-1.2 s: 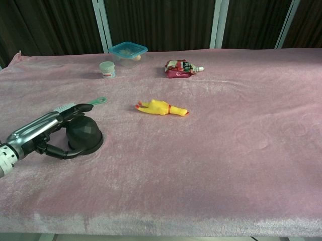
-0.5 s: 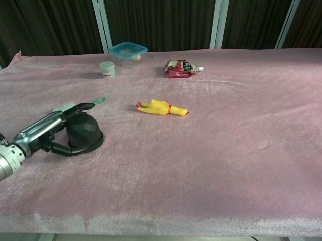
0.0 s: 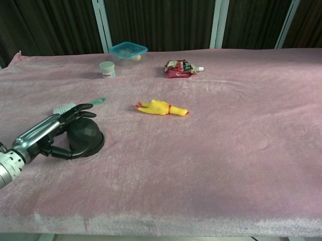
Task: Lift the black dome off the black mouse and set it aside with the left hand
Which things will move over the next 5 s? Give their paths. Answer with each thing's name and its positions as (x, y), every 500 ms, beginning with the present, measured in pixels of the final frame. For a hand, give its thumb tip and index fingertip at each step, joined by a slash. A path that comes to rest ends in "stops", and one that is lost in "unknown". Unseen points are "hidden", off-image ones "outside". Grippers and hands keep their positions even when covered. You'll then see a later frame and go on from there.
black dome cup: (85, 135) (82, 133) (67, 121) (51, 112) (65, 118) (67, 113) (54, 103) (68, 105) (77, 118) (77, 128) (75, 130)
black round dice tray: (88, 143) (85, 142) (70, 129) (54, 117) (69, 127) (71, 123) (56, 109) (71, 113) (80, 126) (78, 136) (77, 138)
left robot hand: (89, 148)/(93, 105) (85, 145)/(93, 106) (71, 135)/(82, 100) (57, 127)/(70, 95) (68, 128)/(83, 99) (70, 122)/(84, 94) (61, 116)/(72, 86) (73, 115)/(82, 86) (83, 130)/(91, 100) (83, 142)/(89, 105) (78, 145)/(86, 101)

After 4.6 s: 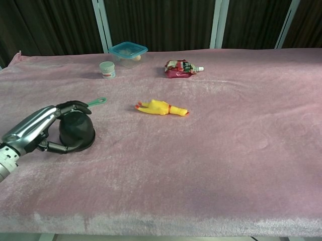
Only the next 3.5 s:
black dome cup: (76, 130) (75, 131) (75, 131) (71, 124) (62, 118) (34, 118) (29, 124) (29, 125)
left robot hand: (82, 144)/(88, 106) (77, 145)/(85, 99) (75, 144)/(83, 101) (72, 136)/(82, 101) (64, 130)/(74, 101) (38, 129)/(49, 99) (33, 137)/(45, 89) outside

